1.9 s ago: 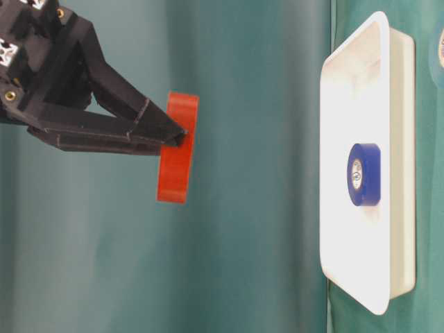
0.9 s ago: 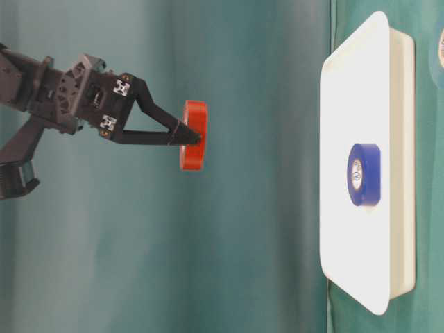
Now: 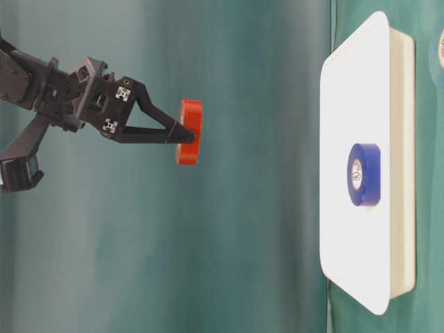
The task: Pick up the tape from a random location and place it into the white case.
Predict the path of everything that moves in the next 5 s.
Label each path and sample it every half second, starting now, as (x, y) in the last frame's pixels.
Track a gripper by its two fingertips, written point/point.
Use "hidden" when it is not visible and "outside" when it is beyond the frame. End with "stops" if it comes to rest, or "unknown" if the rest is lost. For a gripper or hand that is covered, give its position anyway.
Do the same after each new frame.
red tape roll: (189, 133) (198, 107) (238, 104) (277, 103) (314, 102) (350, 102) (371, 100) stops
right gripper: (196, 138)/(191, 138) (204, 111)/(200, 111) (247, 107)/(241, 108) (289, 105)/(282, 105) (328, 105)/(320, 105) (367, 105)/(358, 105) (375, 108)/(360, 108) (322, 110)/(311, 110) (217, 114)/(211, 115) (192, 117)/(183, 120) (185, 114)/(173, 124)

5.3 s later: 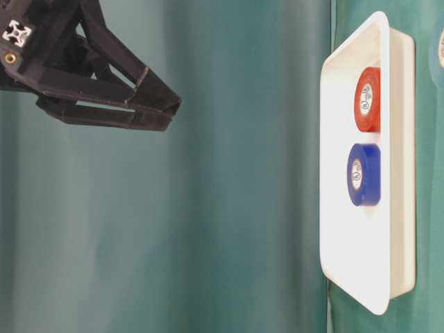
right gripper: (181, 103)/(169, 124) (173, 61)/(163, 84) outside outside outside outside outside outside outside outside outside
left gripper: outside outside outside outside outside outside outside (149, 297)/(160, 243) (117, 170)/(134, 142) (99, 36)/(117, 31) (110, 0)/(124, 0)

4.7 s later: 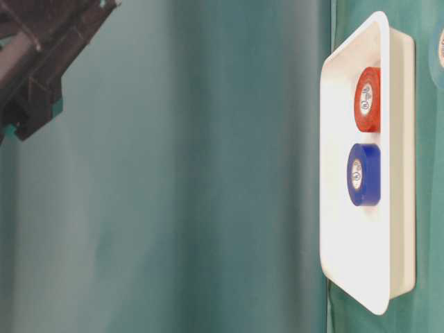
left gripper: (99, 0)/(115, 0) (116, 0)/(129, 0) (140, 0)/(150, 0) (342, 0)/(332, 0) outside outside outside outside outside outside (402, 0)/(388, 0)

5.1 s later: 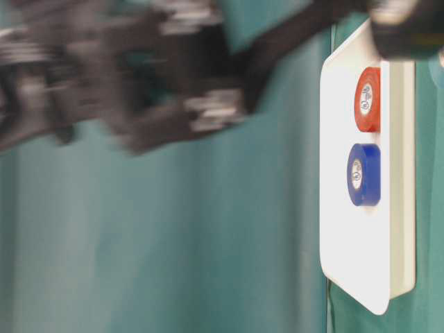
black tape roll: (409, 8) (172, 4) (45, 12) (34, 21) (46, 29) (57, 38) (104, 90) (144, 135) (152, 139) (161, 150) (187, 178)
left gripper: (402, 0)/(388, 0) (176, 0)/(168, 0) (40, 0)/(45, 11) (27, 9)/(34, 22) (40, 20)/(45, 32) (52, 31)/(57, 42) (102, 90)/(103, 96) (145, 141)/(143, 142) (152, 145)/(150, 145) (162, 155)/(159, 155) (187, 181)/(184, 181)

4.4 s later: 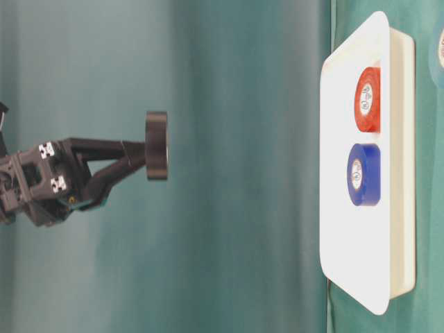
black tape roll: (157, 146) (182, 173) (208, 200) (247, 227) (343, 248) (359, 246) (379, 243) (384, 242) stops
left gripper: (158, 151)/(155, 151) (183, 177)/(180, 177) (209, 203)/(204, 203) (246, 229)/(240, 228) (337, 250)/(330, 248) (352, 247)/(346, 246) (353, 245)/(345, 243) (355, 243)/(345, 242) (333, 237)/(325, 235) (253, 220)/(246, 219) (180, 222)/(176, 218)

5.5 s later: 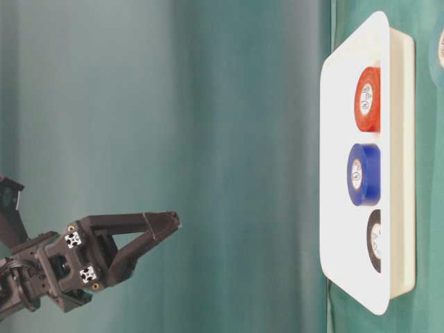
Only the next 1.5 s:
left gripper: (180, 222)/(176, 217) (171, 237)/(170, 224) (162, 251)/(165, 231) (157, 260)/(162, 235)

